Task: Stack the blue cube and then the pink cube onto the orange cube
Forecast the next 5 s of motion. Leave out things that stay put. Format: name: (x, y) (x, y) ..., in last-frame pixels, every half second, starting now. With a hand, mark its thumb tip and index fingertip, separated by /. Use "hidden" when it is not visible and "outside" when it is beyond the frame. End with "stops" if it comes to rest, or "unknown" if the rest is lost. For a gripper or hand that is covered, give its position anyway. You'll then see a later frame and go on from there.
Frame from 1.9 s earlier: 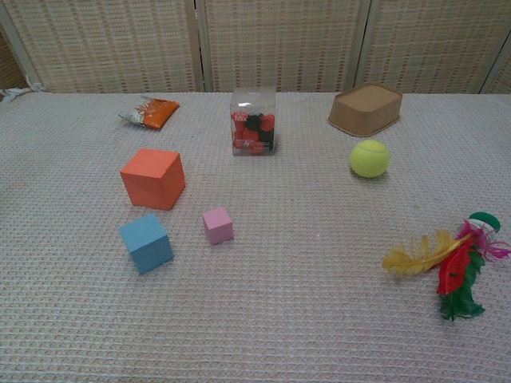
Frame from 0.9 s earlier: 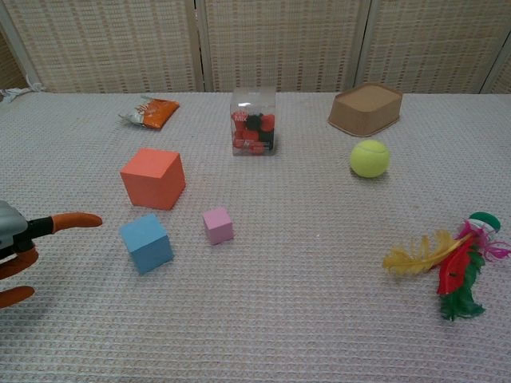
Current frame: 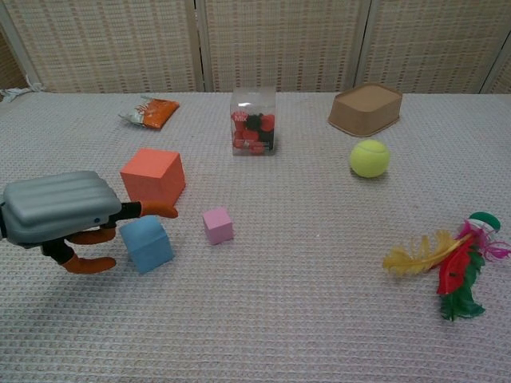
blue cube: (146, 243) (147, 243) (152, 240) (136, 217) (115, 177) (141, 152) (159, 141) (151, 145) (145, 148) stops
robot hand with orange fingertips: (116, 262)/(177, 215) (121, 255)/(176, 222) (134, 249)/(172, 227) (118, 225)/(153, 200) (100, 183)/(131, 157) (132, 158)/(154, 130) (154, 147)/(172, 122) (145, 151)/(163, 125) (141, 154)/(157, 128) (143, 157)/(160, 132) (145, 159)/(170, 130)

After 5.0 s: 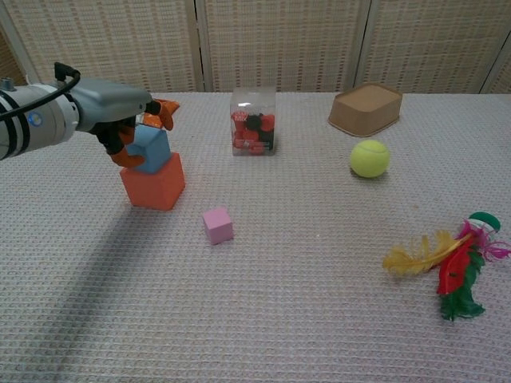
pink cube: (218, 226) (218, 226) (218, 226) (218, 226) (218, 226) (218, 226) (217, 226) (216, 231) (186, 217) (115, 185) (108, 145)
robot hand with orange fingertips: (145, 159)/(170, 130) (154, 169)/(191, 124) (148, 239)/(196, 193) (168, 244)/(222, 202) (189, 239)/(237, 208) (197, 235)/(238, 214) (200, 232)/(230, 219) (205, 234)/(228, 223) (175, 221)/(196, 209) (103, 188)/(125, 174) (98, 147)/(117, 131)

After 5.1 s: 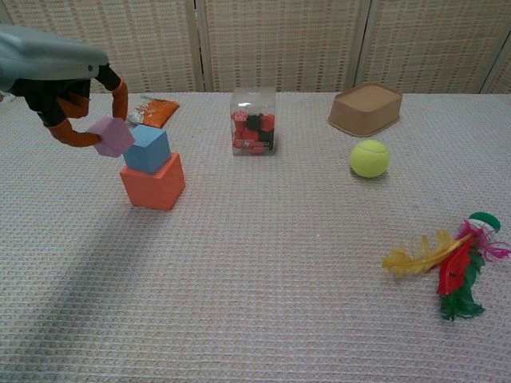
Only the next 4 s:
pink cube: (110, 136) (145, 129) (148, 123) (145, 125) stops
robot hand with orange fingertips: (101, 139)/(119, 123) (138, 131)/(152, 116) (143, 124)/(155, 110) (141, 127)/(153, 113) (140, 127)/(153, 113) (137, 126)/(152, 113) (137, 128)/(161, 109) (114, 135)/(152, 97) (38, 166)/(84, 103)

